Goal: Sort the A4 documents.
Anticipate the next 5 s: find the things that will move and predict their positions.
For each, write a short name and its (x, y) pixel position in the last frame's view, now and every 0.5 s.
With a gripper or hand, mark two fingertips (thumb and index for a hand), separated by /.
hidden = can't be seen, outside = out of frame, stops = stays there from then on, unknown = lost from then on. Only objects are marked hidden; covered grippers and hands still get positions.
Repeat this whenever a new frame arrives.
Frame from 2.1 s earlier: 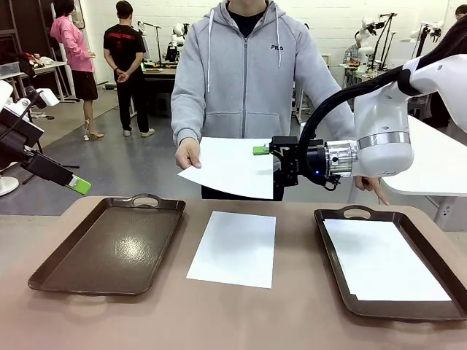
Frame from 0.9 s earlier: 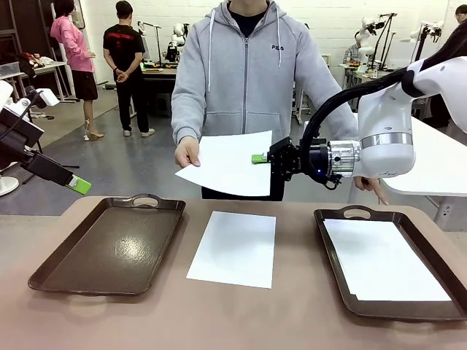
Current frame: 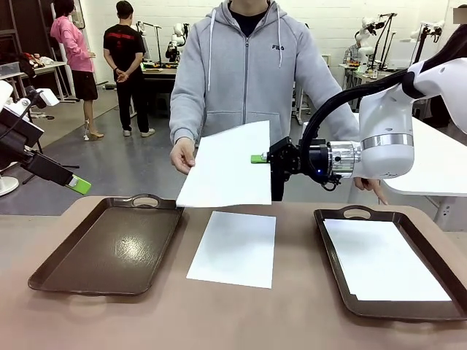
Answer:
white A4 sheet: (229, 168) (247, 178) (247, 177) (274, 186) (301, 194) (329, 213) (348, 234) (361, 242) (371, 245) (384, 254) (384, 254)
hand on the left: (193, 165)/(192, 173) (204, 197)/(198, 199) (196, 197)/(192, 199) stops
robot's right gripper: (251, 160)/(251, 160) (251, 160)/(251, 160) (251, 160)/(251, 160) (268, 160)/(268, 160) (305, 178)/(305, 178) (335, 194)/(335, 193) (350, 214)/(350, 214) (374, 224)/(374, 224) (387, 230)/(387, 230) (400, 238)/(400, 238) (398, 238)/(398, 238)

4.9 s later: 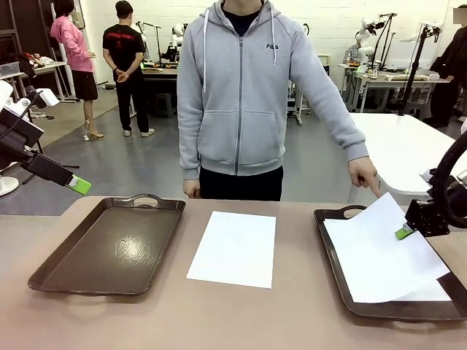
hand on the right: (363, 184)/(381, 199) (364, 183)/(385, 201) (363, 183)/(384, 201) (363, 183)/(383, 201) (346, 179)/(356, 188) (304, 184)/(309, 190) (284, 190)/(287, 196) stops
robot's right gripper: (398, 238)/(398, 238) (403, 244)/(403, 244) (398, 248)/(398, 248) (404, 251)/(395, 246) (416, 251)/(395, 241) (426, 244)/(398, 234) (424, 240)/(396, 230) (425, 241)/(397, 231) (425, 241)/(397, 231) (426, 234)/(398, 225) (411, 188)/(390, 188)

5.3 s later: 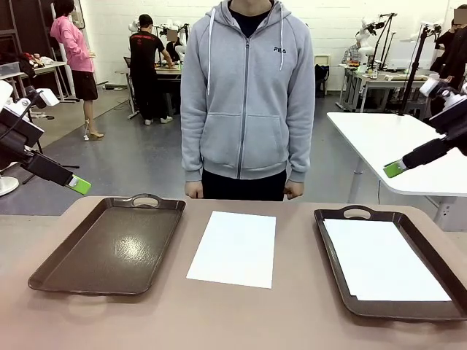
white A4 sheet: (236, 249) (236, 249) (236, 249) (236, 249) (236, 249) (236, 249) (233, 247) (232, 227) (241, 186) (248, 178) (246, 169)
hand on the left: (201, 197)/(195, 198) (201, 197)/(196, 198) (201, 197)/(195, 198) (201, 196)/(195, 198) (207, 190)/(202, 195) (223, 220)/(195, 226) (221, 222)/(197, 225) (217, 202)/(204, 204) (220, 172)/(211, 178) (218, 169)/(212, 173) (214, 166)/(206, 169)
hand on the right: (285, 192)/(288, 198) (286, 194)/(289, 199) (286, 195)/(289, 201) (283, 193)/(286, 199) (271, 183)/(276, 189) (264, 187)/(271, 192) (270, 200)/(277, 205) (274, 208)/(281, 215) (270, 184)/(278, 191) (276, 175)/(284, 182) (275, 170)/(283, 177)
robot's right gripper: (396, 169)/(388, 172) (390, 173)/(393, 177) (390, 177)/(393, 179) (389, 175)/(393, 177) (394, 169)/(398, 170) stops

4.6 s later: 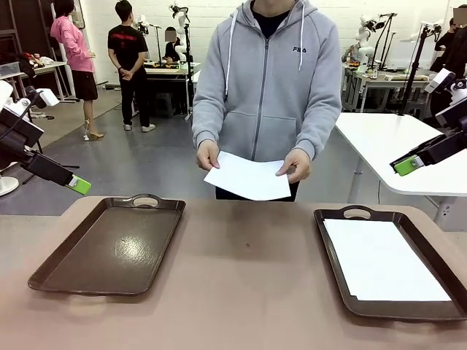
white A4 sheet: (250, 176) (245, 167) (246, 162) (245, 158) (240, 156) (236, 155) (236, 157) (236, 159) (238, 160) (240, 161) (242, 162)
hand on the left: (218, 168)/(212, 171) (212, 166)/(204, 168) (211, 165)/(208, 170) (209, 163)/(209, 170) (205, 161)/(202, 166) (203, 158)/(197, 163) (202, 159)/(195, 163) (202, 160)/(194, 164) (203, 161)/(195, 165) stops
hand on the right: (277, 174)/(285, 181) (274, 169)/(283, 176) (305, 174)/(317, 181) (334, 180)/(349, 188) (357, 189)/(376, 203) (374, 195)/(396, 215) (370, 194)/(392, 211) (366, 192)/(388, 208) (367, 192)/(389, 208) (370, 192)/(391, 209) (372, 193)/(393, 209)
robot's right gripper: (394, 169)/(397, 171) (394, 169)/(397, 171) (394, 169)/(397, 171) (394, 169)/(397, 171) (394, 169)/(397, 171) (394, 169)/(397, 171) (394, 169)/(397, 171) (393, 169)/(396, 170) (355, 170)/(351, 161) (316, 173)/(309, 153) (288, 175)/(284, 150)

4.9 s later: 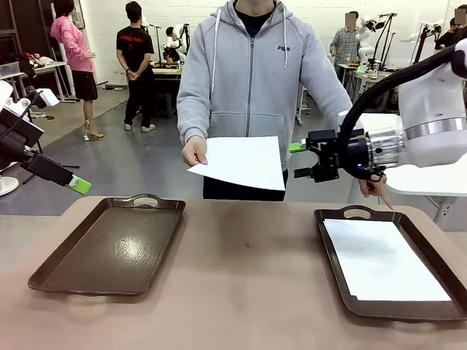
white A4 sheet: (242, 162) (242, 163) (240, 165) (240, 166) (239, 166) (241, 168) (245, 173) (250, 178) (258, 180) (257, 184) (296, 193)
hand on the left: (207, 163)/(198, 167) (206, 165)/(197, 168) (204, 166)/(196, 170) (205, 167)/(196, 171) (204, 167)/(196, 171) (203, 168)/(197, 172) (202, 170)/(199, 175) (200, 172)/(202, 179) (202, 188)/(200, 193) (201, 196)/(195, 198) (199, 196)/(193, 198)
robot's right gripper: (294, 174)/(289, 149) (272, 181)/(267, 155) (267, 176)/(263, 150) (263, 174)/(261, 151) (259, 169)/(258, 158) (260, 166)/(260, 165) (259, 166)/(259, 166) (259, 167)/(259, 166) (259, 167)/(259, 166) (259, 167)/(259, 167) (304, 176)/(304, 176)

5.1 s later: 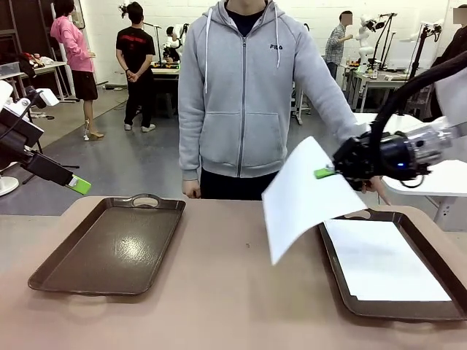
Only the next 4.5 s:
white A4 sheet: (306, 195) (341, 217) (358, 237) (369, 247) (377, 252) (381, 254) (382, 255) stops
hand on the right: (370, 190)/(390, 206) (370, 184)/(392, 202) (371, 186)/(394, 202) (372, 185)/(396, 202) (371, 184)/(394, 201) (370, 183)/(393, 199) (370, 182)/(394, 198) stops
robot's right gripper: (317, 177)/(317, 177) (346, 199)/(346, 199) (371, 220)/(371, 219) (384, 233)/(384, 233) (393, 240)/(393, 240) (397, 243)/(397, 243) (400, 249)/(400, 248) (404, 254)/(404, 253) (407, 254)/(397, 249) (418, 251)/(397, 241)

